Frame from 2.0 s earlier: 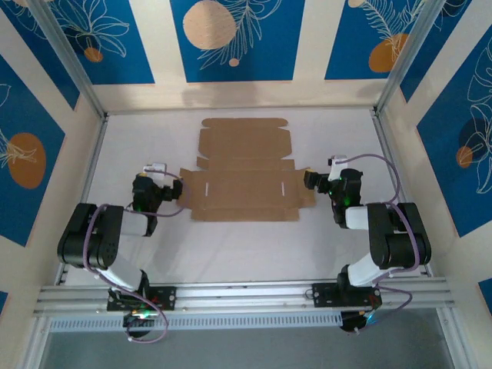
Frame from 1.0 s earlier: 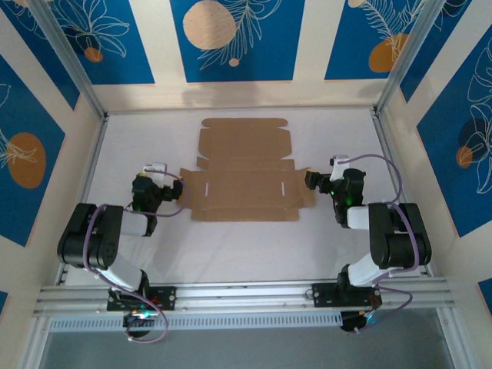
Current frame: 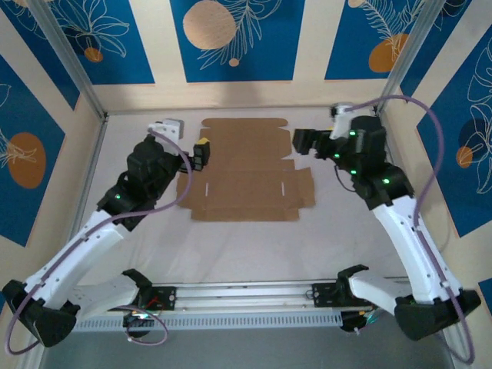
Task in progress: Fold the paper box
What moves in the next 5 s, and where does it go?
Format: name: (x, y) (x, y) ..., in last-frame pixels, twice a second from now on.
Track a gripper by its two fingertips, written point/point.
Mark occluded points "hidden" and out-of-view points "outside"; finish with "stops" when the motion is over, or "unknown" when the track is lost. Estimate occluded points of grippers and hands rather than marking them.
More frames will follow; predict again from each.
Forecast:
brown cardboard box blank: (245, 172) (245, 172) (243, 172) (239, 172) (237, 170) (238, 163) (241, 164) (242, 165) (238, 154) (242, 132) (247, 145)
robot's left gripper: (170, 133)/(203, 140) (178, 194)/(203, 190) (185, 204)/(207, 200) (187, 208)/(210, 205) (186, 219)/(206, 210) (187, 221)/(202, 204) (202, 204)/(209, 189) (212, 187)/(213, 183) (209, 173)/(209, 172) (220, 127)/(220, 127) (228, 131)/(228, 132)
robot's right gripper: (297, 132)/(327, 130) (309, 161)/(330, 174) (301, 169)/(315, 178) (296, 175)/(303, 181) (292, 184)/(293, 184) (289, 185)/(290, 187) (288, 185)/(289, 188) (289, 191)/(290, 193) (288, 187)/(302, 207) (292, 166)/(318, 172) (288, 142)/(310, 133)

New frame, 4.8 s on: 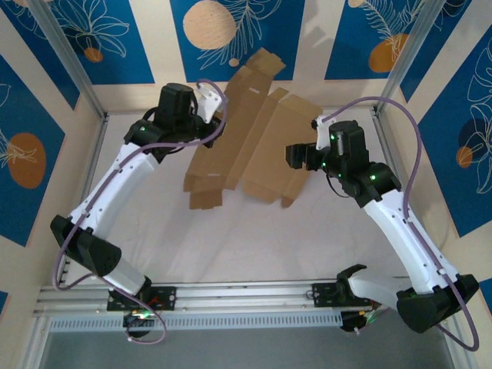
brown cardboard box blank: (252, 136) (238, 158) (242, 161) (244, 163) (244, 165) (248, 171) (248, 178) (244, 176) (244, 181) (245, 189) (245, 183)
robot's left gripper: (225, 124)/(225, 124) (225, 126)/(225, 127) (236, 131)/(237, 132) (236, 131)/(236, 132) (237, 135)/(237, 136) (233, 134)/(235, 145) (229, 137)/(230, 144) (229, 143)/(229, 143) (239, 151)/(239, 152) (244, 155)/(244, 155) (242, 150)/(242, 150)
robot's right gripper: (290, 149)/(316, 145) (294, 124)/(313, 118) (281, 102)/(294, 112) (263, 121)/(275, 135) (261, 123)/(266, 131) (263, 130)/(265, 133) (271, 134)/(273, 136) (283, 130)/(292, 146) (302, 151)/(314, 161) (291, 175)/(303, 178) (291, 164)/(299, 169)

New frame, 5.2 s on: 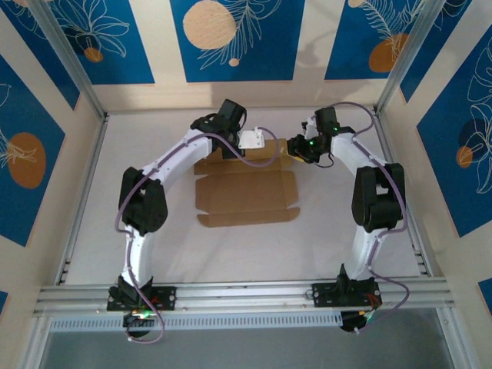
brown cardboard box blank: (244, 180) (241, 177) (249, 191) (252, 200) stops
robot's left gripper: (241, 146)/(241, 147) (237, 147)/(237, 148) (245, 151)/(245, 151) (246, 166)/(246, 167) (247, 163)/(247, 163) stops
robot's right gripper: (285, 153)/(294, 157) (287, 158)/(294, 161) (295, 163)/(304, 168) (299, 176)/(306, 179) (300, 181)/(301, 181) (301, 177)/(304, 178) (297, 178)/(299, 179) (280, 178)/(282, 179) (286, 176)/(289, 178) (301, 170)/(303, 171) (298, 176)/(299, 176)

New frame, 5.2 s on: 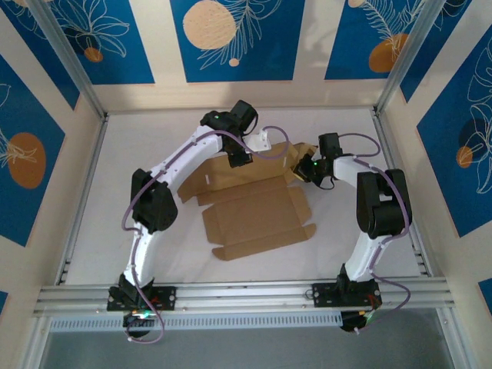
brown cardboard box blank: (251, 198) (251, 198) (251, 197) (252, 198) (254, 198) (256, 198) (254, 194) (251, 191) (250, 189) (250, 180) (250, 179)
robot's left gripper: (246, 160)/(246, 160) (247, 160)/(247, 160) (247, 160)/(247, 161) (247, 159)/(247, 159) (250, 161)/(250, 162) (253, 160)/(253, 161) (254, 157)/(254, 158) (249, 155)/(249, 155) (248, 153)/(248, 154) (250, 141)/(250, 142) (254, 141)/(254, 141)
robot's right gripper: (294, 173)/(295, 174) (279, 182)/(281, 183) (280, 183)/(281, 183) (295, 167)/(296, 168) (310, 162)/(311, 164) (320, 142)/(326, 147) (318, 142)/(331, 145) (304, 151)/(316, 147) (306, 152)/(307, 151) (302, 158)/(303, 158) (298, 159)/(301, 160)

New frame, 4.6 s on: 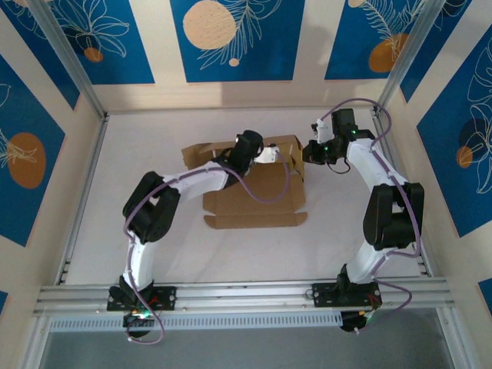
brown cardboard box blank: (249, 179) (251, 179) (251, 178) (249, 178) (247, 178) (248, 177) (248, 177) (244, 177) (239, 178) (236, 180) (234, 182)
robot's right gripper: (302, 158)/(302, 158) (296, 155)/(299, 157) (307, 149)/(312, 152) (311, 163)/(318, 161) (292, 167)/(298, 160) (306, 152)/(311, 147) (308, 163)/(314, 158) (292, 164)/(296, 157) (285, 163)/(291, 155) (279, 164)/(289, 151) (276, 166)/(285, 155)

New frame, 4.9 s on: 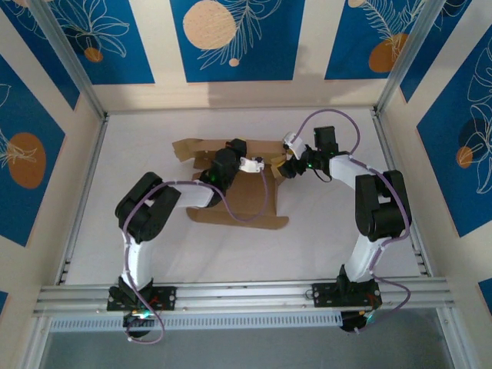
brown cardboard box blank: (234, 181) (235, 182) (238, 183) (242, 183) (246, 184) (254, 183) (256, 183) (253, 180) (248, 178) (246, 179) (244, 180)
robot's left gripper: (245, 141)/(245, 142) (240, 146)/(240, 147) (245, 146)/(245, 147) (246, 149)/(246, 150) (242, 149)/(242, 149) (239, 145)/(240, 145) (237, 147)/(237, 148) (236, 129)/(236, 130) (236, 137)/(236, 138) stops
robot's right gripper: (276, 166)/(286, 153) (274, 166)/(282, 158) (287, 157)/(301, 149) (290, 160)/(294, 160) (293, 188)/(295, 190) (309, 176)/(311, 179) (299, 171)/(305, 178) (300, 151)/(315, 149) (304, 153)/(319, 146) (299, 144)/(311, 138) (292, 152)/(302, 145)

